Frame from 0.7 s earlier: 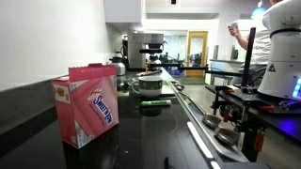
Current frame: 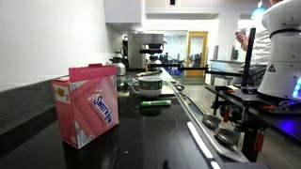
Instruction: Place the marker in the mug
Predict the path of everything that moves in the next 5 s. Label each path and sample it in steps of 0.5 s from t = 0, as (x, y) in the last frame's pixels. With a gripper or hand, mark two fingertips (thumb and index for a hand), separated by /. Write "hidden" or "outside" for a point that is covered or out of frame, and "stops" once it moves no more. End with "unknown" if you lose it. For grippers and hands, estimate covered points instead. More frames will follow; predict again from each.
green and white marker: (156, 103) (156, 103) (156, 103) (156, 103) (156, 103) (156, 103) (156, 103) (151, 100) (146, 97) (135, 83) (131, 68)
human hand on the left: (240, 31)/(236, 33) outside outside outside (240, 65)/(238, 68) (239, 64)/(236, 67) (238, 64)/(236, 67) (239, 60)/(236, 63) (240, 54)/(237, 58) (241, 50)/(237, 53) (241, 48)/(238, 51)
gripper: (172, 4)/outside (170, 38)/(183, 35) (166, 66)/(175, 71) (161, 81)/(169, 88) (157, 90)/(165, 99) (150, 95)/(155, 104) (149, 100)/(153, 108) (150, 104)/(152, 107) (146, 101)/(147, 103) (127, 81)/(127, 83) (127, 63)/(126, 65)

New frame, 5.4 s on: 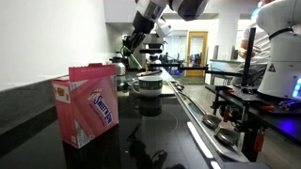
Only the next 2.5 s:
green and white marker: (132, 58) (144, 63) (150, 67) (150, 78) (150, 84) (150, 84)
gripper: (129, 54)/(127, 55) (141, 59)/(138, 61) (147, 62)/(145, 64) (150, 70)/(147, 72) (152, 66)/(147, 76) (150, 54)/(150, 63)

